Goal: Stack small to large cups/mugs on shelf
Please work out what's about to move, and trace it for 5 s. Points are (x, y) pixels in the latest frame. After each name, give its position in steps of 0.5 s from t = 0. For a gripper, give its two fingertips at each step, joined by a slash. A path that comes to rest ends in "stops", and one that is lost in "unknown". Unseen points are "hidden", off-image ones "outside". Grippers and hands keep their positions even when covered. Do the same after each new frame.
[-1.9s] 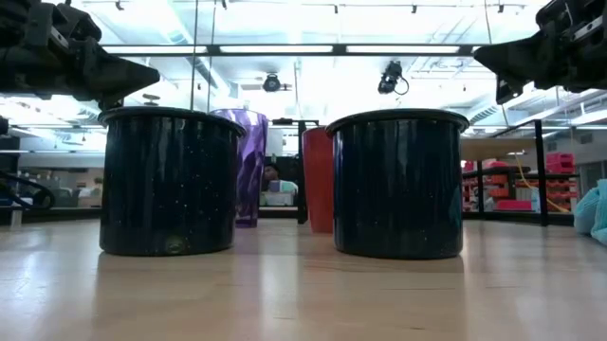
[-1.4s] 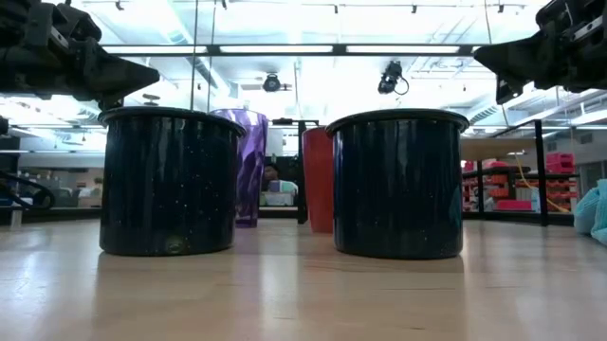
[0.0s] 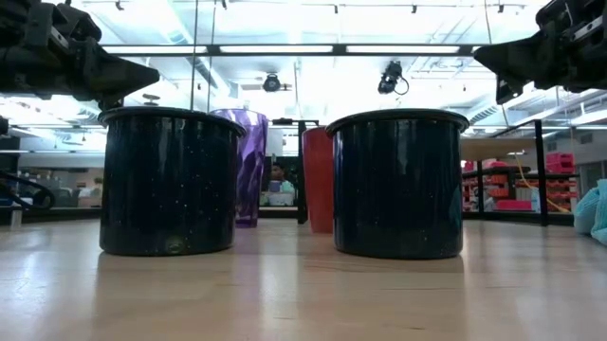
robot's left gripper: (159, 78)/(158, 77) (159, 79)/(157, 76) (160, 77)/(159, 73) (160, 73)/(160, 72) (168, 72)/(168, 72) (182, 87)/(183, 84) (199, 84)/(202, 77) (216, 102)/(221, 96) (221, 116)/(228, 110) (219, 135)/(228, 131) (223, 148)/(232, 145)
robot's right gripper: (475, 55)/(474, 56) (475, 55)/(474, 56) (474, 53)/(472, 55) (474, 40)/(473, 42) (468, 45)/(467, 46) (467, 52)/(467, 54) (462, 63)/(462, 65) (460, 67)/(460, 68) (460, 68)/(459, 69) (458, 69)/(458, 71) (453, 73)/(453, 74)

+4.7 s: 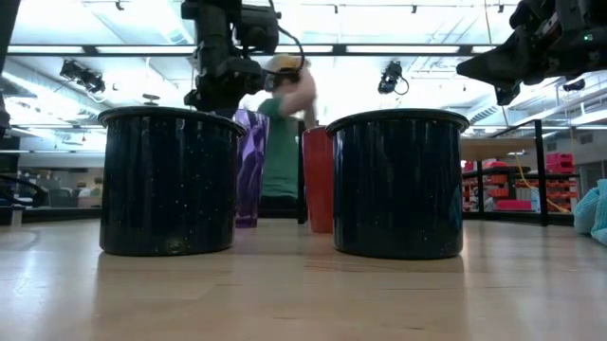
purple translucent tumbler: (239, 166) (239, 166) (239, 166) (240, 166) (242, 153) (252, 110) (275, 66) (297, 64) (315, 65) (335, 61) (340, 59)
robot's left gripper: (220, 141)/(229, 137) (226, 152)/(235, 149) (227, 164)/(236, 161) (231, 164)/(234, 164) (232, 161)/(232, 161) (244, 111)/(244, 110) (267, 73)/(268, 73) (297, 73)/(298, 73) (310, 77)/(311, 76) (329, 69)/(329, 69) (331, 68)/(331, 68)
robot's right gripper: (456, 71)/(456, 72) (452, 74)/(452, 76) (451, 76)/(450, 77) (451, 75)/(450, 77) (451, 75)/(450, 77) (451, 75)/(450, 76) (451, 75)/(450, 76) (425, 89)/(426, 90) (393, 85)/(396, 92) (378, 79)/(381, 88) (356, 65)/(358, 76)

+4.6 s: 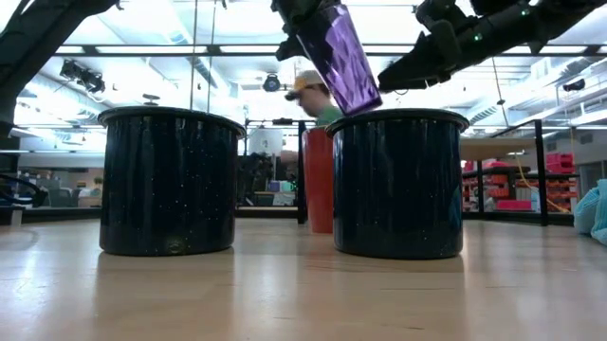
purple translucent tumbler: (340, 61) (341, 59) (342, 57) (343, 57) (344, 57) (347, 59) (352, 63) (357, 68) (359, 68) (353, 56) (351, 65)
robot's left gripper: (330, 69)/(330, 68) (332, 67)/(333, 67) (334, 66)/(334, 65) (334, 65)/(334, 65) (331, 68)/(339, 60) (326, 55)/(338, 38) (314, 25)/(325, 9) (303, 25)/(309, 18) (276, 51)/(280, 46) (283, 58)/(286, 52) (287, 63)/(289, 59)
robot's right gripper: (378, 78)/(380, 86) (349, 63)/(352, 74) (339, 70)/(342, 79) (337, 75)/(341, 82) (339, 71)/(343, 79) (342, 75)/(347, 82) (345, 77)/(349, 84) (352, 88)/(357, 93) (350, 76)/(355, 83) (344, 64)/(349, 76) (341, 71)/(349, 84)

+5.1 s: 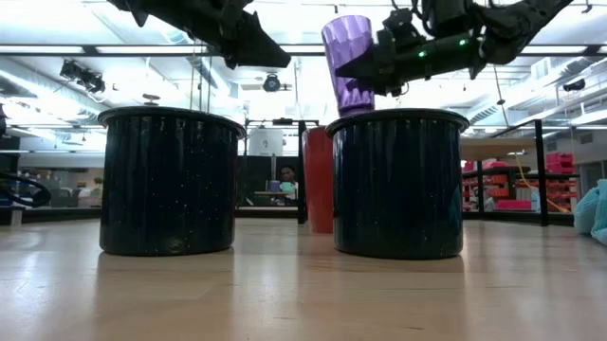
purple translucent tumbler: (351, 66) (337, 82) (334, 86) (333, 91) (331, 91) (329, 90) (328, 89) (329, 92) stops
robot's left gripper: (287, 63)/(289, 59) (278, 76)/(279, 75) (263, 67)/(264, 66) (263, 66)/(263, 64) (264, 60)/(265, 60) (265, 60)/(265, 60) (265, 60)/(265, 60) (265, 60)/(265, 60) (265, 60)/(265, 60) (264, 62)/(264, 61) (263, 66)/(263, 65)
robot's right gripper: (336, 74)/(346, 86) (321, 91)/(334, 101) (317, 95)/(331, 104) (316, 97)/(330, 106) (315, 94)/(329, 103) (312, 96)/(326, 106) (311, 94)/(324, 105) (312, 100)/(326, 110) (308, 102)/(322, 112) stops

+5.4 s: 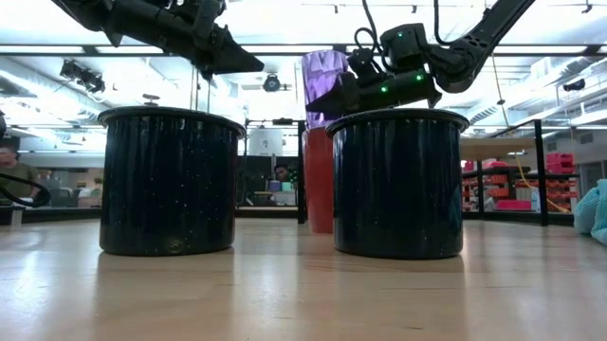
robot's left gripper: (263, 67)/(263, 66) (263, 67)/(263, 66) (263, 67)/(263, 66) (262, 68)/(263, 67) (250, 63)/(250, 62) (248, 66)/(248, 65) stops
robot's right gripper: (308, 107)/(319, 115) (321, 102)/(330, 111) (332, 102)/(339, 111) (349, 104)/(352, 115) (353, 101)/(351, 116) (355, 86)/(348, 105) (350, 109)/(339, 118) (352, 125)/(342, 128) (358, 137)/(349, 138) (361, 150)/(355, 150) (359, 151)/(358, 151)

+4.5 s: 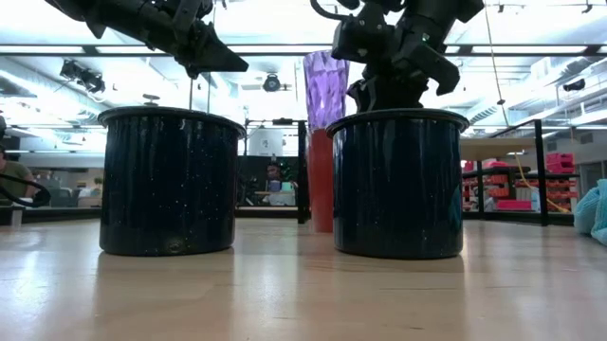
red plastic cup: (339, 177) (344, 176) (363, 157) (381, 122) (387, 96) (387, 94) (388, 99) (388, 102) stops
robot's right gripper: (361, 150)/(355, 150) (359, 151)/(358, 151) (376, 129)/(375, 130) (391, 85)/(390, 86) (395, 57)/(394, 57) (389, 66)/(388, 66) (390, 76)/(389, 77) (389, 82)/(389, 83) (389, 82)/(387, 83) (390, 83)/(387, 84) (390, 74)/(387, 76)

